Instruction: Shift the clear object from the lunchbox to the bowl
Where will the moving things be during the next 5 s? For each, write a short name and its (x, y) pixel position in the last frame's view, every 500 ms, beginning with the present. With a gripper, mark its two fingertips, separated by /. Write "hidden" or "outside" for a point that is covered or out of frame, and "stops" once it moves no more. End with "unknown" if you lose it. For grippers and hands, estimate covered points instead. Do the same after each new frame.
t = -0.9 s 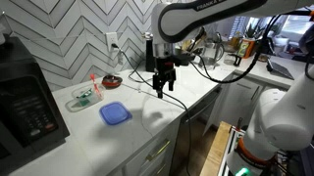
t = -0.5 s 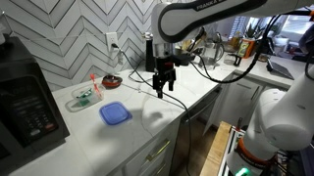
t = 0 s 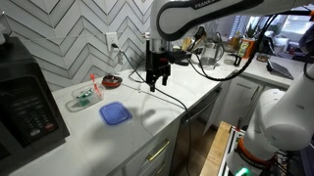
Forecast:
small clear plastic cup: (93, 97) (93, 97) (93, 97) (93, 97) (93, 97) (91, 97) (88, 99) (84, 102) (83, 103) stops
clear plastic lunchbox: (88, 96) (88, 96) (88, 96) (88, 96) (88, 96) (86, 96) (82, 98) (79, 101) (77, 102) stops
red plastic spoon: (96, 86) (96, 86) (96, 86) (96, 86) (96, 86) (94, 87) (90, 89) (85, 91) (83, 93) (82, 95) (77, 95)
green and white packet: (84, 97) (84, 97) (84, 97) (84, 97) (84, 97) (82, 97) (78, 100) (75, 102) (74, 103) stops
gripper: (164, 85)/(154, 92) (139, 69)/(127, 74) (119, 83)/(107, 90) (111, 79)/(96, 84) (106, 84)/(96, 87) (103, 88)/(92, 92) (99, 91)/(95, 93) (92, 87)/(86, 89) (88, 89)/(82, 92) (90, 95)/(84, 98) (90, 100)/(87, 102)

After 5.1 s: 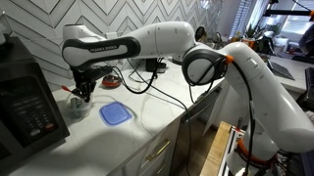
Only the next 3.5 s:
small clear plastic cup: (83, 105) (79, 87) (94, 76) (115, 77) (125, 75) (120, 70) (112, 74) (111, 77)
red plastic spoon: (74, 94) (77, 100) stops
gripper: (89, 101)/(88, 101) (81, 87)/(81, 87) (98, 71)/(98, 71) (121, 75)/(121, 75) (132, 75)/(131, 75) (127, 67)/(127, 67) (115, 72)/(115, 72) (115, 68)/(107, 69)

